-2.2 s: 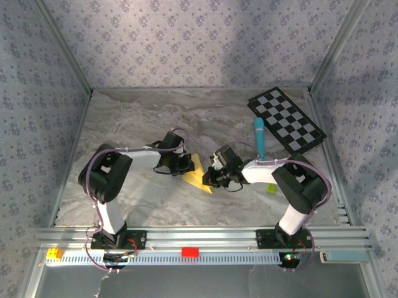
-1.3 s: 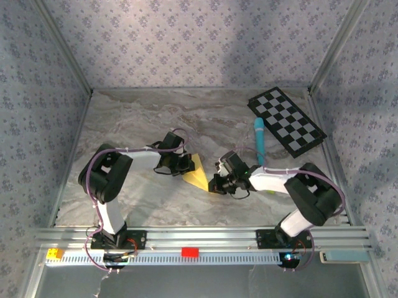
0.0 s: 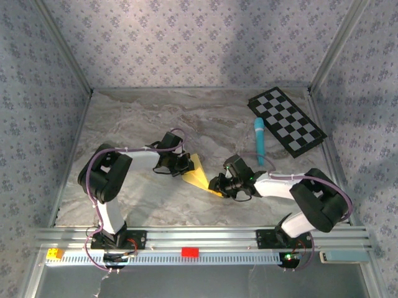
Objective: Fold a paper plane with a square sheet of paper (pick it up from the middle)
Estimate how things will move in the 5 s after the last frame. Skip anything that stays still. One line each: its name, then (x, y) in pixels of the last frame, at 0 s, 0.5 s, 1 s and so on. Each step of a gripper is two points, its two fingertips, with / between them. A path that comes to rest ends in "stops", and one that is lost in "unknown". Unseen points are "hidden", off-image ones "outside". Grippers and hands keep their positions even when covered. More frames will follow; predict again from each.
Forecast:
yellow folded paper: (195, 174) (195, 174) (195, 174) (194, 173) (193, 173) (193, 173) (193, 173) (194, 172) (199, 165) (204, 158) (216, 145)
robot's left gripper: (194, 170)/(194, 170) (193, 170)/(193, 170) (193, 170)/(193, 170) (192, 170)/(192, 170) (192, 170)/(192, 170) (192, 170)/(192, 170) (192, 170)/(192, 170) (192, 170)/(192, 169) (190, 164)/(194, 161) (175, 158)/(181, 156) (163, 159)/(169, 156)
robot's right gripper: (209, 189)/(213, 191) (210, 190)/(215, 192) (209, 190)/(213, 192) (209, 190)/(213, 193) (207, 188)/(210, 191) (205, 184)/(208, 186) (205, 185)/(207, 186) (206, 185)/(207, 186) (208, 184)/(208, 184) (215, 174)/(216, 174) (226, 167)/(227, 167)

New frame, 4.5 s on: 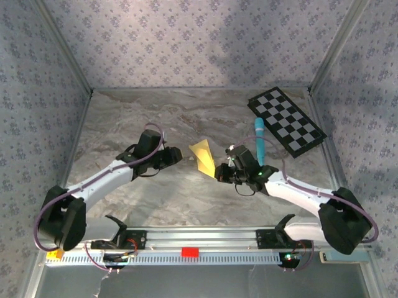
yellow folded paper: (204, 158) (216, 145) (229, 141) (220, 155) (206, 165) (206, 165) (205, 167) (202, 171) (201, 173) stops
robot's left gripper: (175, 158)/(181, 156) (163, 159)/(170, 155) (159, 161)/(166, 157) (148, 159)/(155, 153) (144, 161)/(151, 154) (155, 163)/(160, 159) (162, 163)/(166, 160) (187, 160)/(189, 159) (196, 167)/(196, 167) (195, 171)/(195, 171) (195, 172)/(195, 172)
robot's right gripper: (215, 174)/(215, 174) (226, 167)/(226, 167) (242, 161)/(243, 161) (217, 175)/(218, 174) (200, 178)/(212, 172) (211, 172)/(213, 173) (208, 178)/(209, 178) (201, 183)/(202, 183) (198, 182)/(201, 183) (212, 170)/(219, 175) (212, 173)/(218, 177)

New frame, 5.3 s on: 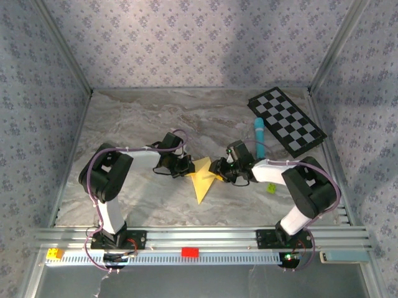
yellow folded paper: (201, 176) (201, 176) (201, 176) (201, 176) (201, 176) (204, 172) (206, 168) stops
robot's left gripper: (195, 173)/(195, 173) (195, 173)/(195, 173) (195, 173)/(195, 173) (195, 173)/(195, 173) (195, 173)/(195, 173) (191, 168)/(196, 166) (198, 177)/(205, 178) (198, 182)/(206, 186) (199, 182)/(204, 186) (199, 182)/(202, 184) (199, 181)/(201, 183)
robot's right gripper: (210, 171)/(215, 175) (207, 168)/(211, 171) (208, 169)/(212, 172) (207, 170)/(210, 172) (207, 170)/(209, 172) (210, 170)/(210, 170) (214, 165)/(214, 165) stops

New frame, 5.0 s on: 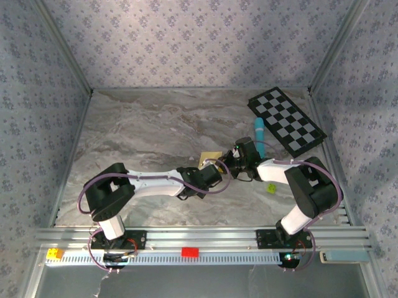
robot's left gripper: (199, 181)/(201, 183) (199, 182)/(200, 183) (200, 184)/(203, 185) (202, 184)/(202, 184) (202, 184)/(202, 184) (200, 185)/(200, 185) (198, 185)/(198, 185) (197, 185)/(197, 185) (202, 188)/(202, 188) stops
robot's right gripper: (215, 165)/(215, 165) (216, 163)/(218, 167) (225, 165)/(230, 171) (226, 167)/(231, 172) (218, 168)/(222, 170) (208, 170)/(209, 170) (204, 170)/(204, 170) (200, 168)/(201, 168) (206, 171)/(206, 171) (208, 174)/(209, 174) (209, 175)/(210, 175)

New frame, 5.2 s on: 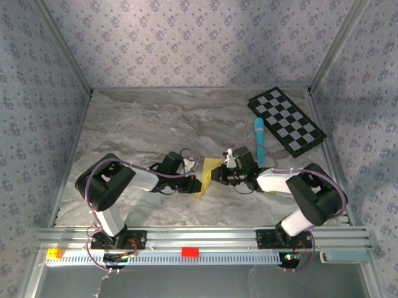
robot's left gripper: (203, 189)/(203, 189) (203, 189)/(203, 189) (203, 189)/(203, 189) (203, 189)/(203, 189) (200, 188)/(202, 187) (201, 185)/(203, 185) (202, 188)/(202, 188) (202, 191)/(202, 191) (202, 194)/(202, 194) (201, 196)/(201, 196) (200, 198)/(200, 198)

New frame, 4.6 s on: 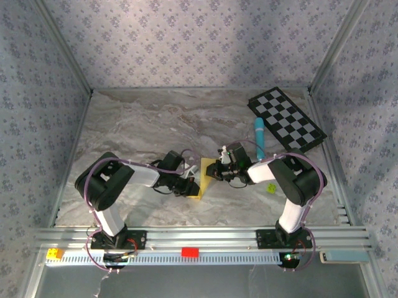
robot's left gripper: (201, 196)/(201, 196) (199, 198)/(200, 198) (196, 196)/(198, 196) (208, 180)/(208, 180) (209, 189)/(209, 189) (208, 192)/(208, 192) (204, 197)/(205, 197) (203, 198)/(203, 198) (207, 182)/(207, 182) (206, 185)/(207, 185) (206, 188)/(206, 188)
robot's right gripper: (205, 174)/(206, 174) (205, 174)/(206, 174) (205, 174)/(205, 174) (205, 174)/(205, 174) (205, 174)/(205, 174) (205, 174)/(205, 174) (205, 174)/(206, 174) (205, 174)/(206, 174) (205, 173)/(206, 174) (205, 173)/(206, 174) (211, 167)/(213, 168)

